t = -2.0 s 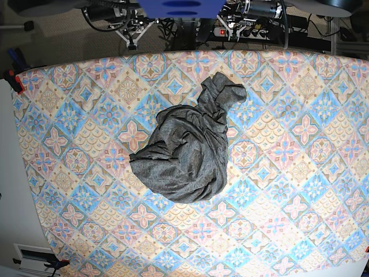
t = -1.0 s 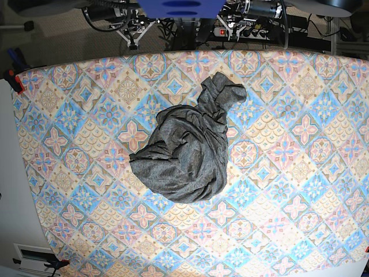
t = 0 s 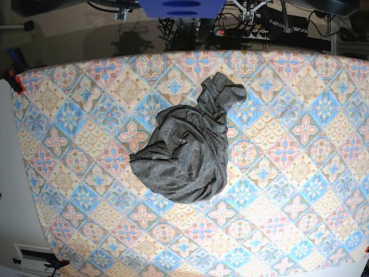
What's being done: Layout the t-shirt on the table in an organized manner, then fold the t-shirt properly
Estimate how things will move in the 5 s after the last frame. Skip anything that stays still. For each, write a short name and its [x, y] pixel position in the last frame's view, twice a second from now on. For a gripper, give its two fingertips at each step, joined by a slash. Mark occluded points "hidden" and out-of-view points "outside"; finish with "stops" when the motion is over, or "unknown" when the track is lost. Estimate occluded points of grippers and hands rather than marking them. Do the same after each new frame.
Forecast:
grey t-shirt: [188, 146] [188, 146] [188, 146] [188, 146] [188, 146] [188, 146] [188, 146] [188, 146] [188, 145] [167, 147] [147, 146]
robot's left gripper: [238, 17]/[238, 17] [244, 24]/[244, 24] [246, 50]/[246, 50] [258, 94]/[258, 94] [277, 103]/[265, 102] [276, 105]/[263, 103] [275, 105]/[262, 103] [275, 104]/[262, 102] [275, 104]/[262, 102] [274, 104]/[262, 102] [273, 101]/[261, 99]
robot's right gripper: [129, 9]/[129, 9] [113, 17]/[113, 17] [100, 43]/[100, 43] [121, 65]/[121, 65] [161, 79]/[145, 83] [175, 117]/[161, 123] [200, 129]/[186, 138] [194, 121]/[181, 129] [182, 118]/[180, 120] [119, 160]/[118, 160] [60, 130]/[59, 130]

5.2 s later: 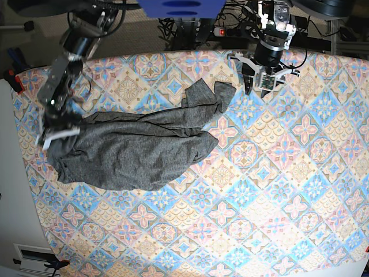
grey t-shirt: [140, 144] [139, 144] [139, 144] [138, 144] [138, 144] [137, 144] [140, 144] [153, 146] [167, 145] stops
robot's left gripper: [260, 100]/[248, 97] [237, 107]/[225, 101] [203, 156]/[190, 143] [212, 167]/[198, 157] [221, 161]/[206, 154] [205, 153]/[192, 146] [197, 151]/[196, 151] [261, 162]/[260, 162] [282, 141]/[281, 141] [288, 136]/[287, 136] [290, 135]/[289, 135]
robot's right gripper: [70, 135]/[66, 132] [65, 151]/[50, 145] [72, 141]/[56, 135] [72, 129]/[56, 124] [73, 130]/[57, 124] [73, 123]/[58, 118] [65, 124]/[50, 117] [62, 123]/[47, 116] [65, 121]/[50, 115] [93, 127]/[77, 124] [94, 125]/[81, 121]

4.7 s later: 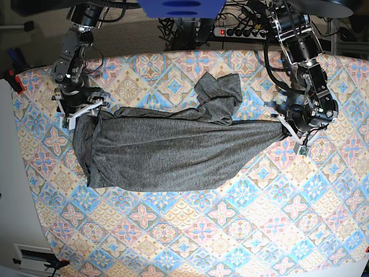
grey t-shirt: [172, 144] [168, 143] [164, 141] [162, 141] [162, 141] [162, 141] [162, 141] [162, 140] [165, 138] [172, 136] [173, 135]
robot's left gripper: [288, 136]/[287, 136] [291, 133]/[291, 133] [292, 132]/[291, 132] [295, 133]/[289, 132] [278, 140]/[266, 134] [257, 120]/[245, 113] [233, 103]/[223, 97] [223, 83]/[222, 82] [262, 73]/[261, 72] [306, 69]/[305, 68] [304, 69]/[303, 69]
robot's right gripper: [97, 117]/[81, 113] [73, 121]/[72, 121] [50, 133]/[49, 132] [40, 137]/[30, 130] [48, 135]/[36, 129] [53, 124]/[41, 118] [50, 124]/[37, 118] [50, 123]/[38, 117] [55, 122]/[43, 116] [58, 120]/[46, 114] [77, 122]/[63, 120]

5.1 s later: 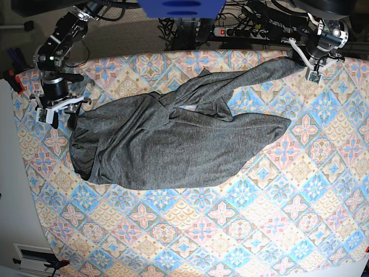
robot's left gripper: [304, 68]/[302, 68] [304, 68]/[303, 68] [304, 68]/[303, 68] [304, 68]/[303, 68] [304, 69]/[303, 68] [306, 67]/[305, 67] [302, 70]/[299, 69] [288, 76]/[280, 73] [268, 105]/[260, 103] [316, 122]/[308, 122] [316, 129]/[298, 127]
robot's right gripper: [76, 123]/[62, 120] [85, 112]/[72, 109] [99, 113]/[86, 111] [87, 110]/[75, 107] [107, 119]/[95, 117] [105, 118]/[99, 116] [97, 111]/[97, 111] [92, 115]/[92, 115] [92, 113]/[91, 113] stops

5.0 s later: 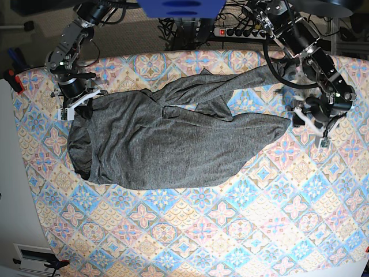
grey t-shirt: [169, 134] [168, 134] [165, 135] [160, 137] [164, 162] [175, 204] [168, 218] [163, 219] [165, 220] [164, 203] [169, 177]
robot's left gripper: [316, 129]/[298, 127] [293, 136]/[277, 135] [254, 137]/[253, 137] [257, 177]/[257, 177] [268, 225]/[268, 225] outside outside outside outside [299, 244]/[299, 243] [283, 146]/[282, 146]
robot's right gripper: [90, 111]/[90, 111] [91, 111]/[90, 111] [90, 111]/[90, 111] [82, 128]/[81, 128] [46, 201]/[45, 201] [40, 253]/[40, 253] outside outside outside [35, 228]/[34, 228] [61, 151]/[60, 151]

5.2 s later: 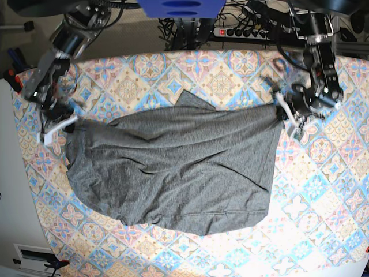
grey t-shirt: [172, 167] [174, 151] [173, 142] [173, 137] [172, 134] [171, 135] [171, 136] [171, 139] [171, 142] [171, 145] [171, 146]
robot's left gripper: [280, 121]/[280, 121] [294, 107]/[294, 106] [293, 92]/[292, 91] [288, 81]/[287, 81] [282, 75]/[282, 75] [274, 78]/[274, 78] [276, 86]/[275, 86] [278, 102]/[278, 102] [283, 110]/[282, 110] [283, 111]/[283, 110] [284, 117]/[284, 117]
robot's right gripper: [73, 125]/[73, 125] [48, 124]/[48, 124] [54, 105]/[53, 105] [58, 87]/[58, 87] [58, 88]/[58, 88] [55, 90]/[55, 90] [57, 101]/[57, 100] [58, 106]/[58, 106] [58, 117]/[58, 117] [60, 124]/[60, 124] [62, 118]/[61, 118]

